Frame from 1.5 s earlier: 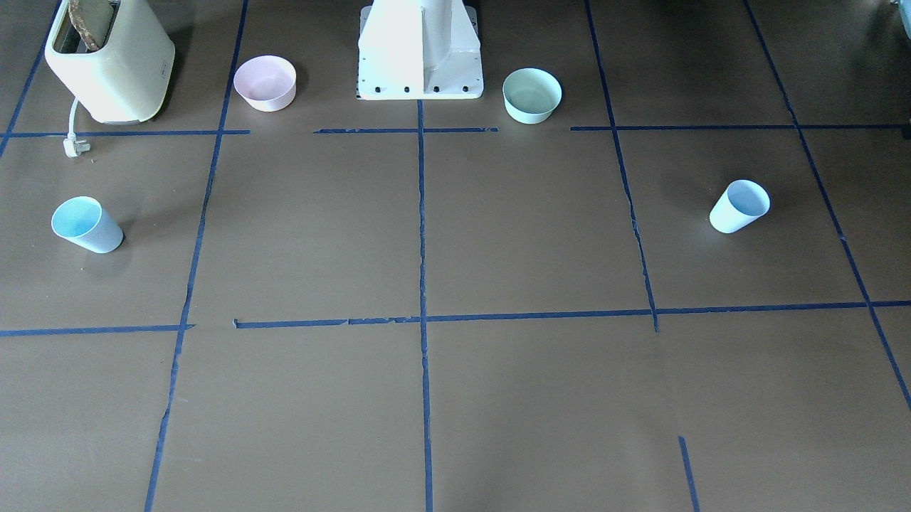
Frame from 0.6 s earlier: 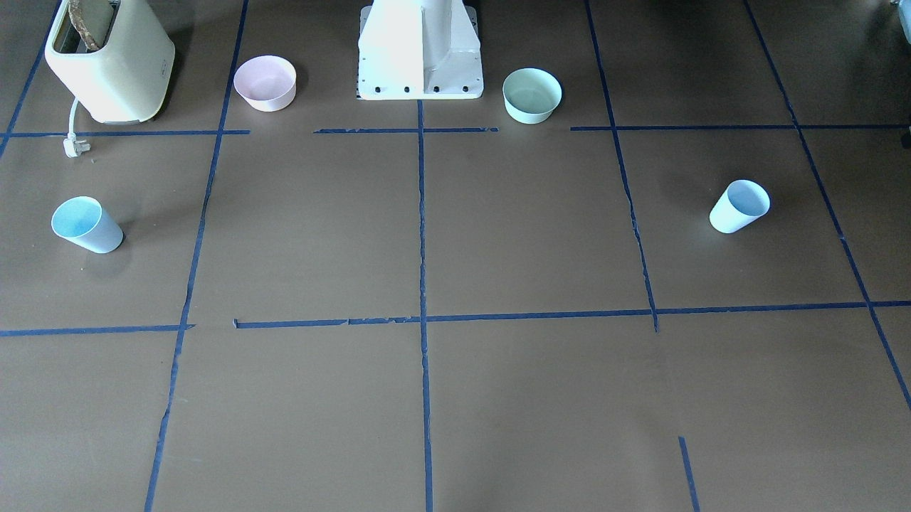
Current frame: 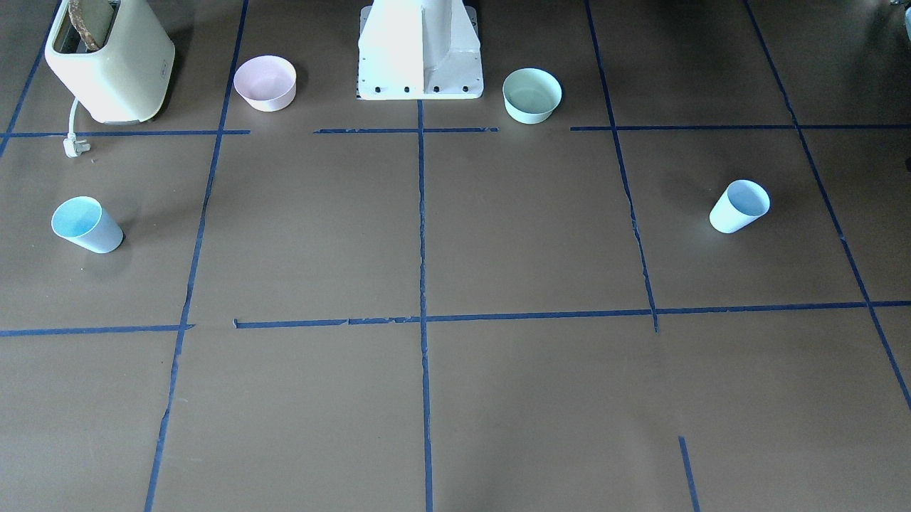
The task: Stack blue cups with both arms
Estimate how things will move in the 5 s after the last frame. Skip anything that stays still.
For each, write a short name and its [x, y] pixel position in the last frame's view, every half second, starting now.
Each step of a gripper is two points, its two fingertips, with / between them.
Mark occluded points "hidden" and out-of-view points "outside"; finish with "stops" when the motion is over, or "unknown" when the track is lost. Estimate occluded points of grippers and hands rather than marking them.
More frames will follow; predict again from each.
pale blue cup: [740, 206] [740, 206] [740, 206] [740, 206] [740, 206] [740, 206] [652, 214] [562, 221] [478, 228] [424, 230] [426, 231]
right gripper: outside outside outside [765, 193]/[776, 187] [759, 198]/[767, 196] [752, 203]/[759, 205] [662, 209]/[668, 211] [570, 215]/[576, 218] [484, 220]/[490, 225] [432, 224]/[438, 229] [524, 213]/[531, 213]

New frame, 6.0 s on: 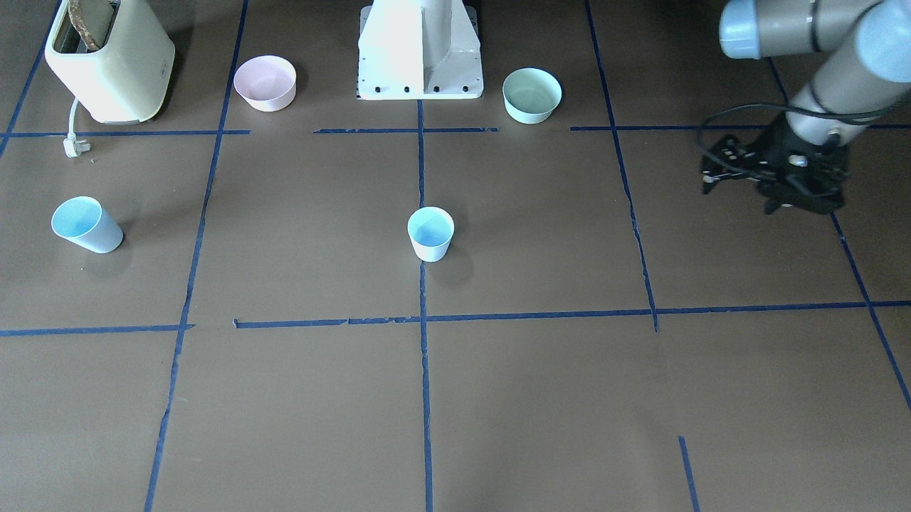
light blue cup: [87, 225] [87, 225] [87, 225] [87, 225] [87, 225] [103, 226] [123, 227] [244, 215] [350, 206] [423, 207] [435, 213]
left gripper: outside outside outside [47, 215]/[27, 207] [77, 217]/[58, 211] [93, 222]/[79, 218] [105, 228]/[97, 226] [226, 213]/[219, 213] [333, 201]/[327, 201] [406, 201]/[400, 202] [370, 211]/[363, 210]
right gripper: [706, 192]/[717, 182] [799, 168]/[810, 160] [861, 138]/[871, 132] [893, 122]/[902, 118] stops

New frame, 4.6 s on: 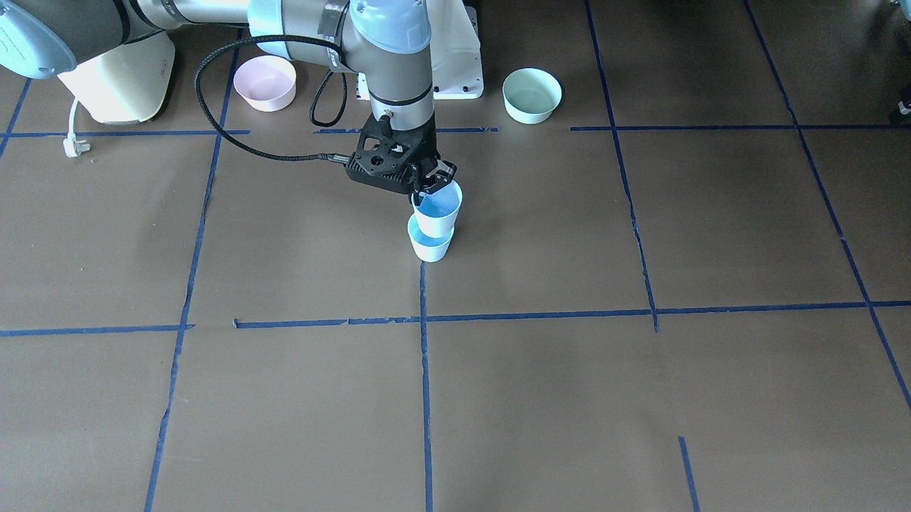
light blue cup: [437, 208] [435, 214] [432, 221] [430, 227] stops
left gripper: [420, 201]/[414, 202] [358, 214]/[351, 212] [296, 226]/[288, 221] [235, 239]/[225, 231] outside outside outside outside outside outside outside

